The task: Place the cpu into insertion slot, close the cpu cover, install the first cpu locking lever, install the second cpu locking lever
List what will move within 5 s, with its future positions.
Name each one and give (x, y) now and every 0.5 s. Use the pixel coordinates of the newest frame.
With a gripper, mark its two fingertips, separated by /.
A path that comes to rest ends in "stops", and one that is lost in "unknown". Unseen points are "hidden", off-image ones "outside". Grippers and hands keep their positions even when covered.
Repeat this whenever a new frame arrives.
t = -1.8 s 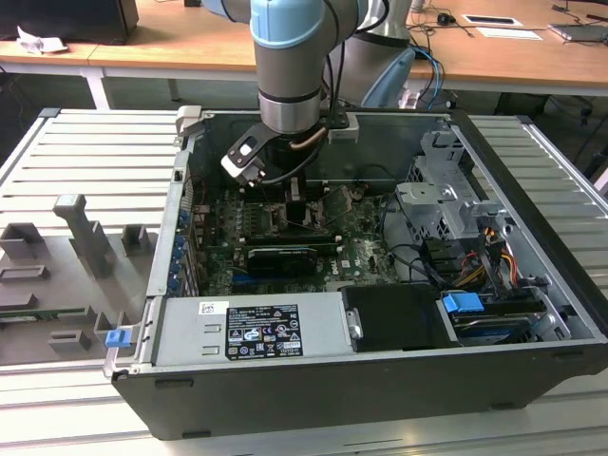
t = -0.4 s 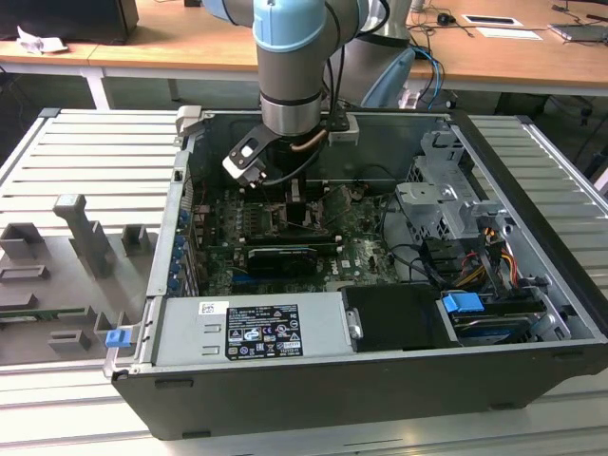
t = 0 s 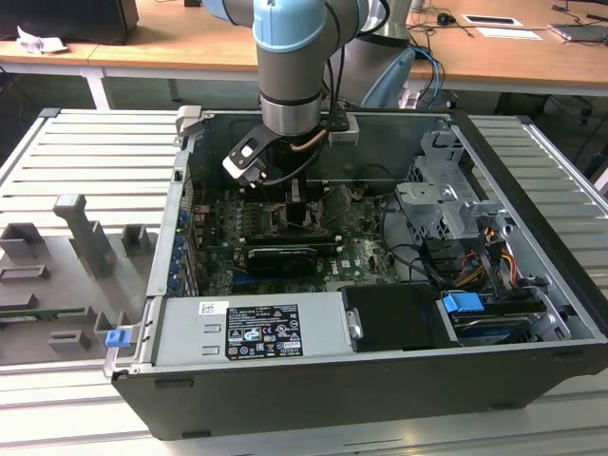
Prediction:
gripper: (295, 233)/(293, 214) (295, 233)/(293, 210) (296, 228)/(294, 211) (296, 219)/(296, 219) (296, 218)/(296, 218) (296, 217)/(296, 217) (302, 211)/(302, 211) (308, 206)/(307, 206) (309, 206)/(309, 206) (312, 206)/(312, 206) (314, 206)/(314, 206)

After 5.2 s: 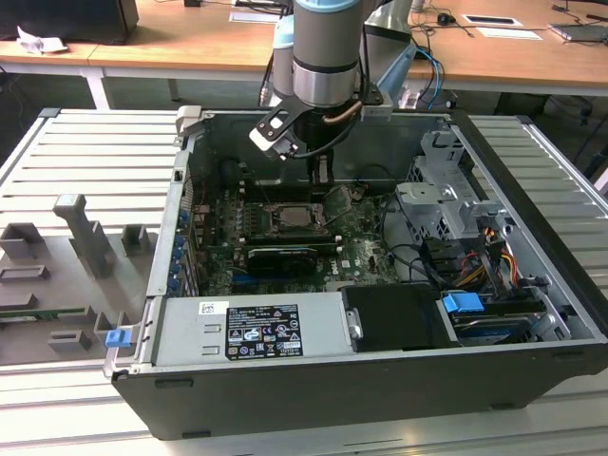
gripper: (316, 206)/(315, 206) (316, 206)/(316, 206) (316, 205)/(316, 205) (317, 202)/(317, 202) (318, 199)/(318, 199) (324, 199)/(324, 198) (334, 198)/(334, 198) (340, 197)/(340, 197) (348, 197)/(348, 197) (352, 197)/(352, 196) (359, 196)/(359, 196)

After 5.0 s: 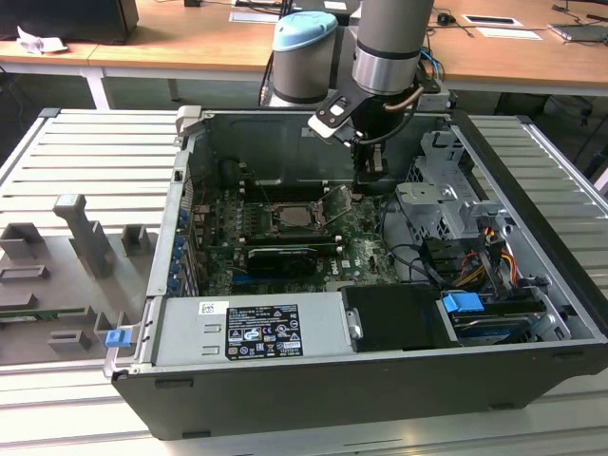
gripper: (359, 196)/(359, 196) (360, 199)/(360, 199) (357, 201)/(357, 201) (354, 201)/(353, 201) (352, 201)/(352, 201) (351, 201)/(351, 201) (349, 201)/(349, 201) stops

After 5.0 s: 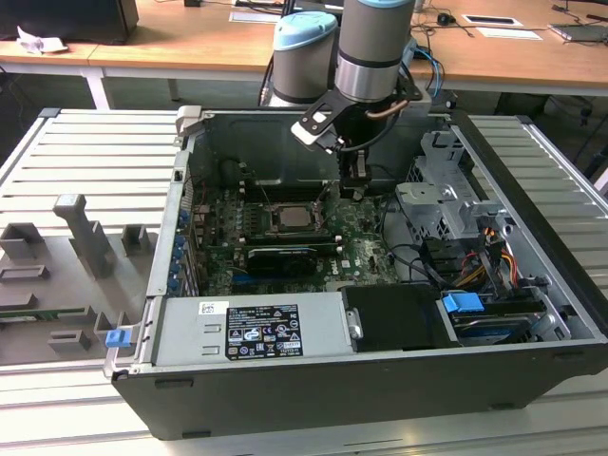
metal CPU socket cover: (328, 201) (327, 201) (326, 201) (325, 200) (325, 200) (324, 200) (322, 200) (321, 200) (319, 200) (318, 200) (311, 205)
gripper: (345, 201)/(345, 201) (344, 201)/(344, 201) (343, 201)/(343, 201) (342, 201)/(342, 201) (341, 201)/(341, 201) (339, 201)/(339, 201) (338, 201)/(338, 201) (336, 201)/(336, 201) (334, 201)/(334, 201) (331, 201)/(331, 201) (329, 201)/(329, 201)

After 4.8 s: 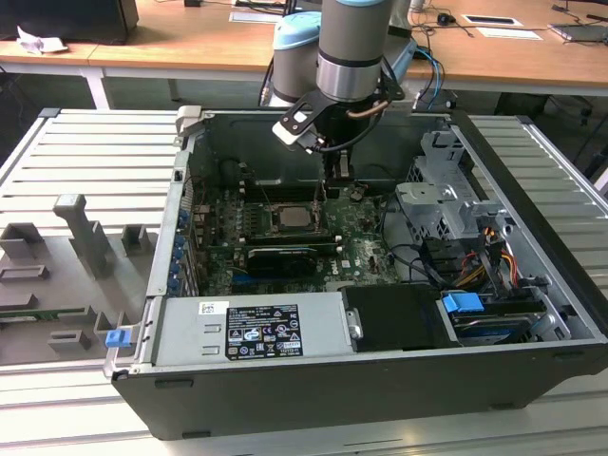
metal CPU socket cover: (316, 200) (302, 212) (296, 217) stops
gripper: (330, 201)/(330, 201) (326, 201)/(326, 201) (319, 202)/(319, 201) (317, 203)/(317, 203) (307, 204)/(307, 204) (298, 205)/(298, 204) (294, 205)/(294, 205) (294, 198)/(294, 197) (295, 188)/(295, 187) stops

